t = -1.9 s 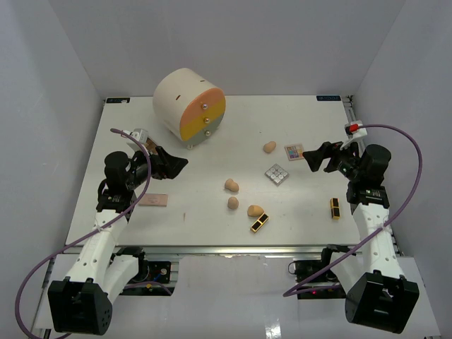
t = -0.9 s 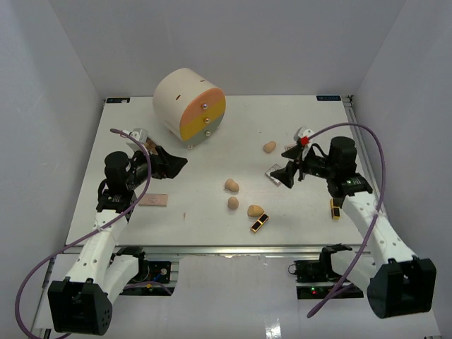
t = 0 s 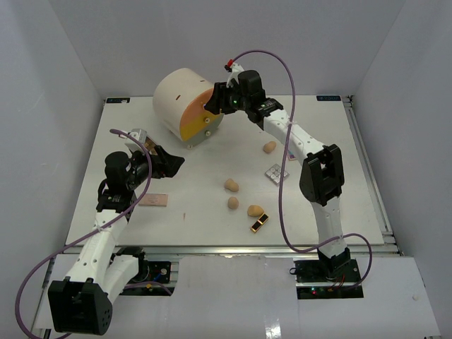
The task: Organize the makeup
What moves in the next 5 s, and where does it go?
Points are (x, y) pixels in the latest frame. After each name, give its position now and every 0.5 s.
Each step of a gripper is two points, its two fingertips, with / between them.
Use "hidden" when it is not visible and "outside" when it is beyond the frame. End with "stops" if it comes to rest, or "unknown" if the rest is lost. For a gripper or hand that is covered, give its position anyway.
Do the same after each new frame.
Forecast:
orange drawer: (200, 104) (200, 104) (201, 105) (205, 111) (210, 115) stops
robot's left gripper: (166, 157)/(183, 158) (166, 157)/(183, 158) (166, 157)/(183, 158) (166, 157)/(183, 159) (166, 157)/(183, 159) (167, 158)/(184, 159) (199, 171)/(214, 179) (231, 194)/(243, 198) (231, 183)/(243, 187) (228, 180)/(236, 183) (235, 179)/(238, 181)
robot's right gripper: (205, 108)/(215, 106) (202, 107)/(210, 106) (202, 105)/(206, 104) (215, 119)/(219, 119) (213, 126)/(226, 123) (215, 131)/(229, 126) (252, 160)/(262, 148) (283, 169)/(294, 150) (285, 170)/(295, 151) stops

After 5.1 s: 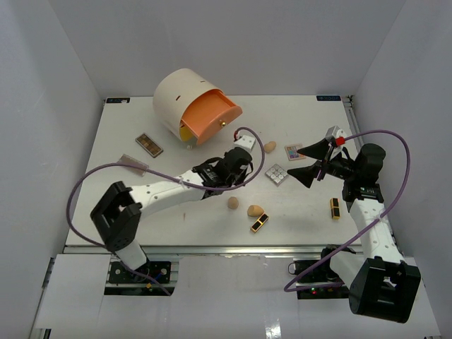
tan teardrop makeup sponge: (255, 210) (255, 210) (255, 210) (255, 210) (255, 210) (255, 210) (255, 210) (251, 195) (231, 117) (219, 97) (216, 107)
robot's left gripper: (239, 171)/(242, 172) (217, 103)/(220, 104) (207, 106)/(214, 107) (199, 107)/(219, 109) (176, 120)/(201, 126) (165, 158)/(188, 164) (166, 159)/(189, 165) (167, 159)/(190, 166) (172, 161)/(195, 169) stops
robot's right gripper: (287, 169)/(297, 151) (288, 169)/(298, 151) (288, 169)/(298, 151) (288, 170)/(298, 151) (258, 189)/(264, 170) (260, 214)/(257, 195) (256, 214)/(254, 202) (253, 198)/(252, 197) (232, 113)/(233, 112) (219, 103)/(221, 100) (213, 107)/(223, 95)

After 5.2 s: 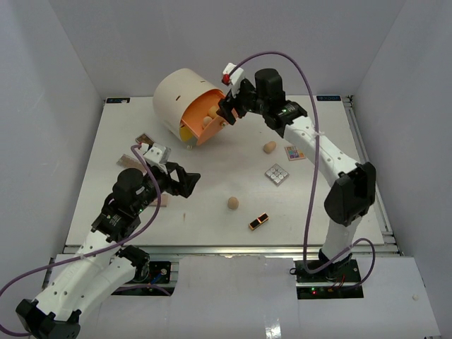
robot's left gripper: (179, 164)/(200, 173) (202, 176)/(218, 188) (213, 190)/(230, 201) (210, 188)/(227, 200) (207, 187)/(225, 198) (213, 185)/(230, 193) (226, 193)/(241, 199) (233, 200)/(233, 200) (221, 127)/(221, 127) (207, 100)/(207, 100) (203, 98)/(211, 99)
robot's right gripper: (216, 112)/(227, 95) (264, 167)/(272, 141) (271, 185)/(276, 164) stops

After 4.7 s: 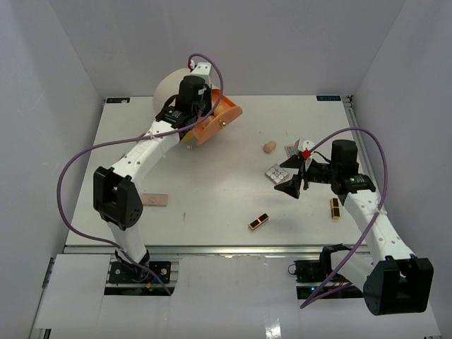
tan teardrop makeup sponge: (219, 110) (219, 110) (219, 110) (220, 110) (226, 110) (229, 109) (230, 109) (230, 109) hidden hidden hidden
beige gourd-shaped makeup sponge: (269, 147) (269, 147) (269, 147) (269, 147) (269, 147) (269, 147) (255, 114) (228, 91) (213, 99) (209, 101) (201, 106)
robot's left gripper: (208, 102)/(208, 102) (201, 98)/(213, 100) (191, 106)/(211, 108) (161, 158)/(183, 162) (159, 161)/(181, 166) (158, 161)/(180, 166) (157, 161)/(179, 165) (156, 161)/(178, 164) stops
robot's right gripper: (274, 186)/(279, 166) (274, 186)/(280, 165) (274, 177)/(284, 161) (264, 134)/(279, 131) (262, 148)/(272, 147) (269, 149)/(270, 149) (264, 119)/(264, 119) (217, 93)/(218, 92) (211, 104)/(212, 103) (210, 104)/(213, 102) (203, 109)/(207, 105)

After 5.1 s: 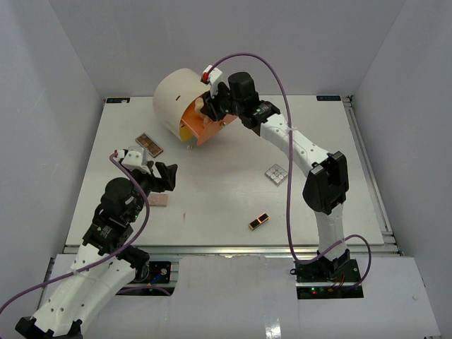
cream rounded drawer organizer: (189, 107) (189, 107) (189, 107) (189, 107) (189, 107) (189, 107) (194, 109) (196, 108) stops
orange drawer: (210, 116) (210, 116) (210, 116) (210, 116) (210, 116) (210, 116) (205, 107) (208, 105) stops
yellow drawer: (203, 119) (203, 119) (203, 119) (203, 119) (203, 119) (203, 119) (207, 121) (210, 120) (212, 120) (214, 121) (219, 125)
beige gourd-shaped makeup sponge: (200, 107) (197, 124) (198, 125) (198, 125) (198, 125) (198, 125) hidden hidden hidden hidden hidden
robot's left gripper: (153, 160)/(176, 164) (153, 160)/(176, 164) (154, 159)/(177, 162) (175, 90)/(193, 89) (156, 78)/(168, 73) (162, 82)/(173, 80) (171, 85)/(181, 85) (172, 85)/(182, 85) stops
robot's right gripper: (201, 111)/(204, 107) (197, 114)/(201, 108) (194, 116)/(200, 108) (235, 121)/(236, 120) (239, 138)/(239, 138) (226, 125)/(226, 125) (211, 108)/(212, 108) (213, 125)/(219, 123) (212, 123)/(220, 119) (214, 121)/(216, 120) (231, 134)/(234, 133)

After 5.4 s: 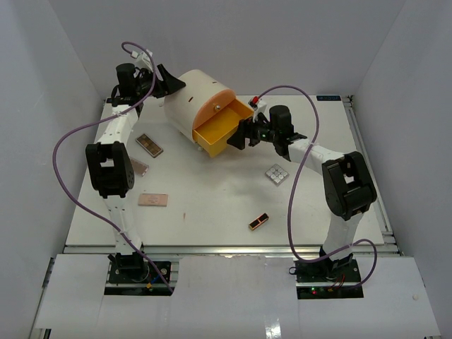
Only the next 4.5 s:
black and gold lipstick: (258, 222) (258, 222) (258, 222) (258, 221) (256, 217) hidden hidden (215, 129) stops
robot's left gripper: (173, 87)/(184, 84) (147, 71)/(162, 63) (143, 116)/(160, 112) (151, 152)/(168, 150) (150, 151)/(167, 150) (149, 151)/(167, 150) (149, 151)/(167, 150) (161, 163)/(175, 159) (166, 165)/(178, 161) (161, 167)/(174, 161)
robot's right gripper: (227, 141)/(239, 134) (247, 165)/(250, 145) (264, 229)/(250, 208) (260, 230)/(252, 217) (254, 216)/(251, 210) (223, 144)/(222, 138) (219, 136)/(217, 116) (257, 133)/(265, 112) (299, 168)/(310, 155) (300, 167)/(312, 155)

